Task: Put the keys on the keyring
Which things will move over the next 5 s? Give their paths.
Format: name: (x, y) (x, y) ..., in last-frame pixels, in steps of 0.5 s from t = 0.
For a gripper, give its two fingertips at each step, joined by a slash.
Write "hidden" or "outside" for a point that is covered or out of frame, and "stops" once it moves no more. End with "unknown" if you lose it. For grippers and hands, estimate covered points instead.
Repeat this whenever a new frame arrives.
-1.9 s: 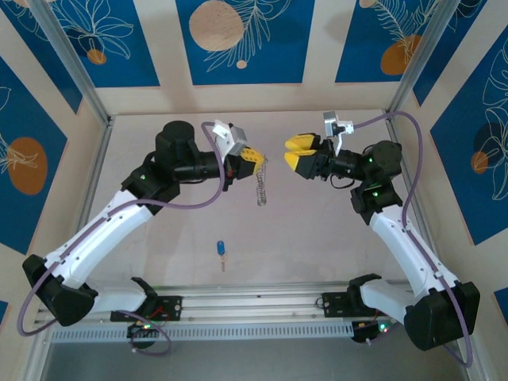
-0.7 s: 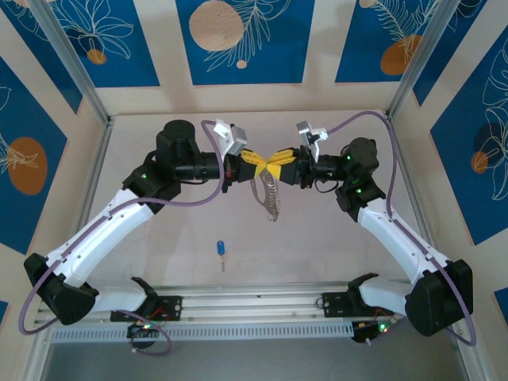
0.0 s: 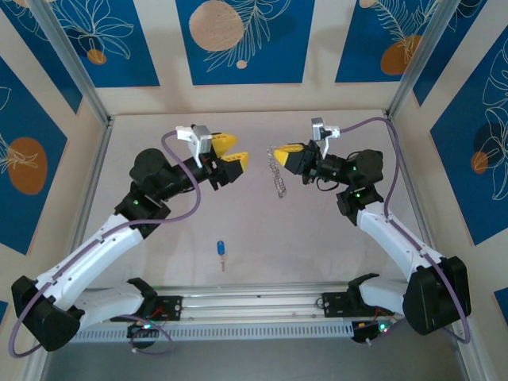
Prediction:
metal keyring holder with rings: (276, 171) (266, 176) (266, 171) (266, 169) (266, 176) (265, 179) (264, 182) (264, 187) (266, 195) (266, 195) (264, 185)
robot's left gripper: (236, 139)/(247, 153) (248, 137)/(256, 150) (253, 137)/(259, 150) (257, 137)/(261, 146) (260, 142)/(262, 146) (262, 144)/(262, 144) (261, 158)/(261, 158) (263, 167)/(263, 167) stops
robot's right gripper: (275, 152)/(275, 151) (271, 148)/(271, 147) (268, 148)/(268, 148) (267, 148)/(267, 148) (267, 149)/(267, 148) (266, 149)/(266, 146) (284, 158)/(287, 146) (274, 173)/(274, 160) (269, 173)/(268, 163) (267, 170)/(267, 165) (267, 167)/(267, 167)

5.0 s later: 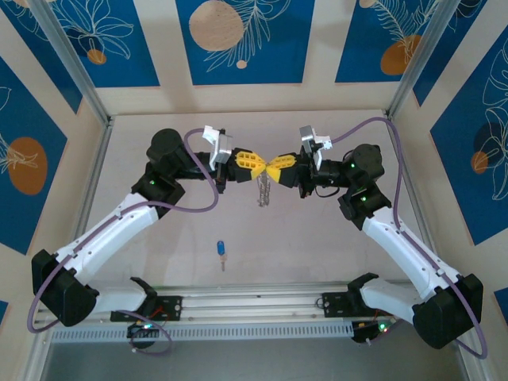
metal keyring holder with rings: (264, 185) (266, 165) (264, 174) (265, 178) (268, 168) (266, 173) (265, 175) (264, 169) (265, 164) (275, 164) (271, 164)
robot's left gripper: (265, 166)/(265, 166) (245, 138)/(252, 153) (256, 135)/(260, 148) (260, 136)/(262, 147) (261, 135)/(263, 146) (257, 133)/(259, 148) (260, 134)/(261, 148) (265, 138)/(266, 147) (268, 143)/(268, 143) (273, 144)/(273, 144) (277, 131)/(277, 131)
robot's right gripper: (267, 168)/(267, 167) (271, 157)/(271, 156) (270, 152)/(270, 151) (270, 151)/(270, 150) (270, 151)/(270, 150) (273, 149)/(273, 149) (272, 150)/(272, 149) (269, 151)/(269, 150) (269, 149)/(269, 149) (284, 149)/(286, 139) (290, 148)/(292, 138)

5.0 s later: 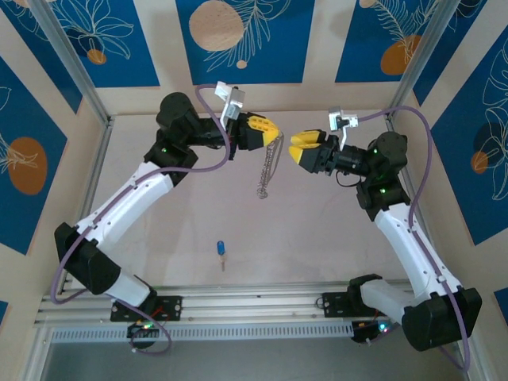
metal keyring holder with rings: (271, 164) (272, 169) (274, 165) (276, 156) (278, 153) (279, 153) (276, 144) (275, 140) (272, 148) stops
robot's left gripper: (277, 131)/(277, 131) (278, 138)/(278, 139) (278, 138)/(278, 138) (278, 135)/(278, 135) (279, 123)/(278, 134) (260, 108)/(262, 121) (265, 111)/(264, 119) (269, 116)/(268, 123) (272, 119)/(272, 123) (273, 120)/(272, 124) (275, 123)/(274, 125)
robot's right gripper: (290, 148)/(292, 138) (289, 144)/(290, 135) (284, 142)/(285, 135) (282, 140)/(282, 137) (284, 133)/(284, 133) (289, 126)/(289, 125) (282, 125)/(282, 125) (281, 124)/(281, 123) stops

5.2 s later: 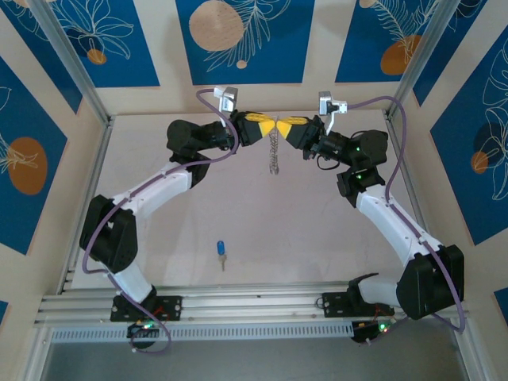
metal keyring holder with rings: (274, 145) (275, 141) (262, 156) (242, 151) (223, 146) (203, 141) (201, 141) (203, 143) (204, 143) (202, 145) (233, 161)
key with blue tag: (221, 255) (221, 255) (221, 255) (221, 255) (221, 255) (221, 255) (221, 255) (226, 250) (252, 228) (260, 220) (260, 220)
robot's left gripper: (274, 123)/(274, 124) (274, 124)/(274, 124) (262, 132)/(262, 132) (240, 128)/(240, 128) (220, 120)/(220, 120) (198, 122)/(198, 122) (192, 119)/(192, 119) (193, 120)/(193, 120) (194, 121)/(194, 121) (195, 126)/(195, 126) (223, 140)/(223, 140)
robot's right gripper: (278, 123)/(278, 122) (284, 125)/(285, 119) (283, 164)/(289, 161) (248, 225)/(259, 223) (225, 251)/(235, 246) (218, 251)/(231, 245) (219, 253)/(231, 246) (222, 253)/(232, 246) (252, 226)/(261, 223) (257, 201)/(268, 201) (262, 217)/(272, 216)

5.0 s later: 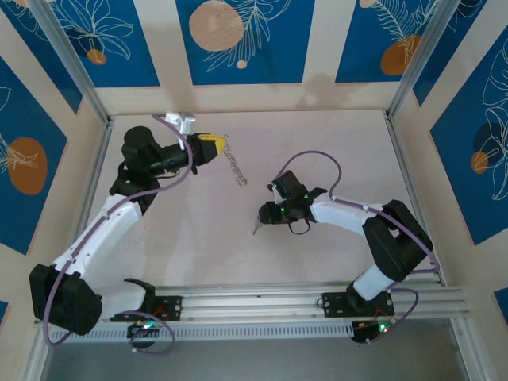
robot's right gripper: (263, 217)/(272, 216) (261, 221)/(270, 220) (256, 223)/(263, 221) (260, 222)/(261, 222) (259, 219)/(259, 219) (258, 219)/(258, 219) (257, 222)/(258, 222) (256, 222)/(258, 222) (252, 217)/(257, 216) (250, 222)/(259, 220) (251, 221)/(259, 219)

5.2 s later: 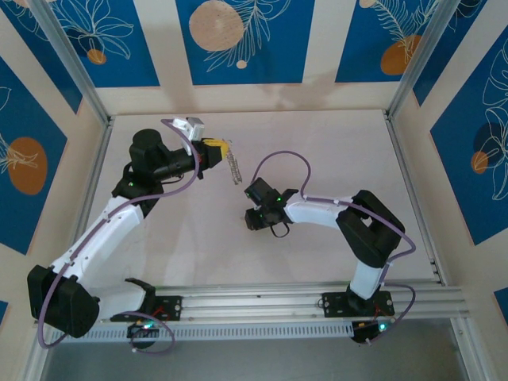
metal keyring holder with rings: (233, 163) (234, 165) (232, 164) (232, 166) (232, 166) (231, 163) (235, 164) (248, 170) (261, 179) (262, 181) (255, 176)
key with blue tag: (254, 220) (254, 220) (254, 220) (254, 220) (254, 220) (256, 218) (267, 190) (275, 172) (272, 168) (266, 164) (261, 166)
robot's left gripper: (228, 146)/(228, 146) (228, 146)/(228, 146) (228, 146)/(228, 146) (227, 146)/(227, 146) (227, 146)/(227, 146) (227, 146)/(227, 146) (230, 148)/(230, 148) (247, 154)/(247, 154) (255, 156)/(255, 156) (258, 163)/(258, 163) (256, 162)/(256, 162)
robot's right gripper: (251, 222)/(259, 219) (252, 221)/(256, 220) (253, 221)/(256, 221) (253, 221)/(256, 220) (254, 220)/(256, 220) (255, 217)/(256, 217) (269, 175)/(269, 175) (280, 163)/(281, 163) (273, 157)/(273, 157) (265, 154)/(265, 153) (264, 159)/(264, 159)

